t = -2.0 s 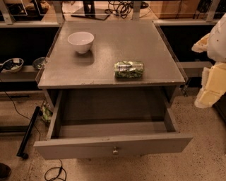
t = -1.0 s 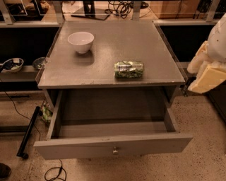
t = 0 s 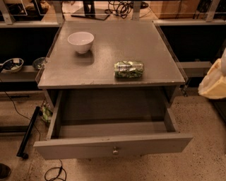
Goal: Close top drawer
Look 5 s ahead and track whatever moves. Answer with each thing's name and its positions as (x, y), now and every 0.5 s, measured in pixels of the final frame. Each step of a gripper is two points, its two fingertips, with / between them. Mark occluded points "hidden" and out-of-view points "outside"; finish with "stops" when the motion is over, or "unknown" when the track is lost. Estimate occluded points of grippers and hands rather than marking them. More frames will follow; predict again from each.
robot gripper with yellow fingers: (199, 89)/(200, 93) (189, 111)/(190, 115) (192, 121)/(192, 124) (190, 133)/(191, 137) (188, 146)/(189, 149) (184, 159)/(185, 163) (174, 175)/(174, 179) (173, 174)/(173, 177) (165, 165)/(166, 169) (156, 156)/(157, 159) (150, 150)/(150, 153)

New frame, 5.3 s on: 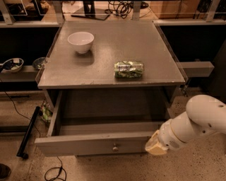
gray wooden drawer: (113, 120) (113, 118) (113, 116) (113, 116) (113, 116) (112, 109) (112, 106) stops
robot gripper with yellow fingers: (145, 146)/(146, 150) (141, 144)/(142, 147) (139, 141)/(139, 144) (139, 142)/(139, 145) (139, 139)/(138, 154) (144, 126)/(141, 162) (143, 126)/(139, 160) (140, 135)/(138, 150) (137, 138)/(138, 141) (132, 129)/(132, 132) (128, 125)/(129, 128)

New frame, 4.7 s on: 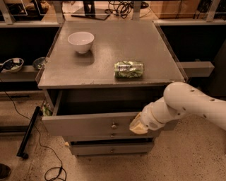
gray wooden drawer: (112, 106) (112, 106) (112, 106) (111, 105) (111, 101) (111, 98) stops
robot gripper with yellow fingers: (130, 126)/(130, 129) (128, 125)/(128, 127) (127, 124)/(127, 127) (128, 121)/(127, 130) (131, 112)/(127, 139) (132, 109)/(127, 141) (128, 119)/(126, 132) (126, 117)/(125, 126) (125, 115)/(124, 120) (123, 112)/(123, 115) (120, 110)/(120, 112)

